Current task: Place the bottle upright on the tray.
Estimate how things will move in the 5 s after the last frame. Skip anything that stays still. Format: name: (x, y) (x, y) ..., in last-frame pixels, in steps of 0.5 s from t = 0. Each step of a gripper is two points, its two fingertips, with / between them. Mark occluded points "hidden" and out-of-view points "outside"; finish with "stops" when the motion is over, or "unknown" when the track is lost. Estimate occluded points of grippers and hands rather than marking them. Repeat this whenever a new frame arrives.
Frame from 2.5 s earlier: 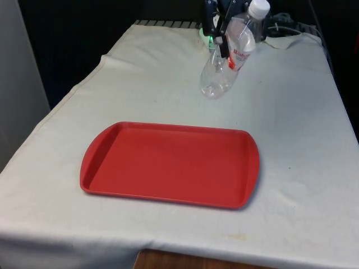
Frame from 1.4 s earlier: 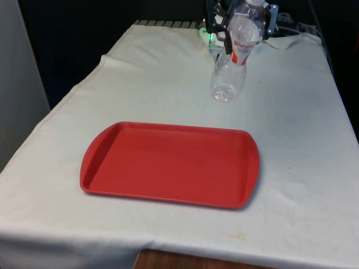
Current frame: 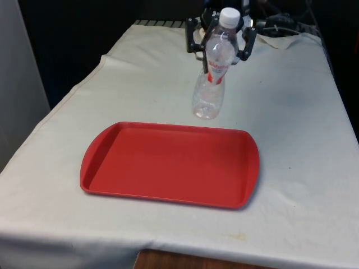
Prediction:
clear plastic bottle: (216, 67) (197, 77) (178, 87) (161, 96) (153, 104) (155, 108) (159, 116) (162, 122) (163, 123) (163, 126) (163, 127)
robot gripper: (206, 72)/(224, 73) (187, 82)/(205, 84) (169, 92)/(185, 95) (152, 100)/(168, 103) (144, 107)/(159, 111) (146, 111)/(161, 115) (150, 118)/(164, 122) (152, 123)/(167, 127) (153, 124)/(167, 129) (153, 127)/(168, 131) (153, 128)/(168, 132)

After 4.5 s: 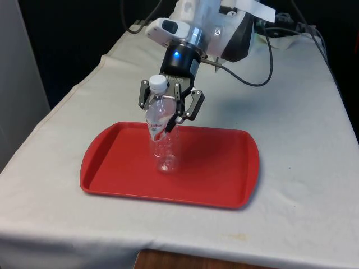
robot gripper: (153, 127)/(168, 131) (153, 128)/(168, 132) (153, 129)/(168, 133) (150, 127)/(173, 134) (143, 124)/(181, 134) (139, 116)/(181, 126) (135, 96)/(179, 104) (131, 69)/(177, 75) (131, 46)/(178, 50) (136, 32)/(185, 33) (144, 23)/(195, 25)

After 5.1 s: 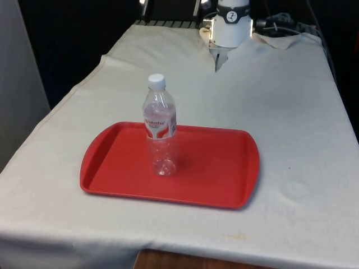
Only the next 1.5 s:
robot gripper: (146, 22)/(197, 24) (154, 15)/(205, 16) (158, 12)/(210, 12) (162, 13)/(215, 13)

